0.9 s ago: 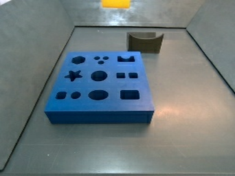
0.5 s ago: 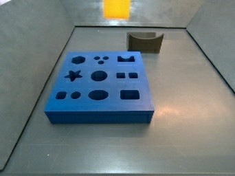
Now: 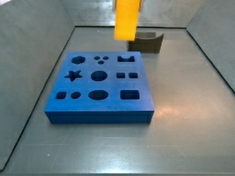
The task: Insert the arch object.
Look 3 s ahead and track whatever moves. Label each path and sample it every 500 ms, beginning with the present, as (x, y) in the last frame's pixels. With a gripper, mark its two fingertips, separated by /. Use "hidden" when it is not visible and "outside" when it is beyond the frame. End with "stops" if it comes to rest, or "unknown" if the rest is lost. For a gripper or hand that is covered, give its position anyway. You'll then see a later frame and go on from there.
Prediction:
yellow arch block: (126, 18) (125, 37) (126, 39) (127, 41) (128, 45) (127, 50) (127, 55)
robot gripper: (114, 10)/(141, 11) (114, 34)/(137, 36) (115, 36)/(138, 38) (117, 39)/(139, 40) (117, 43)/(139, 44) (117, 49)/(138, 50) (117, 54)/(137, 55)

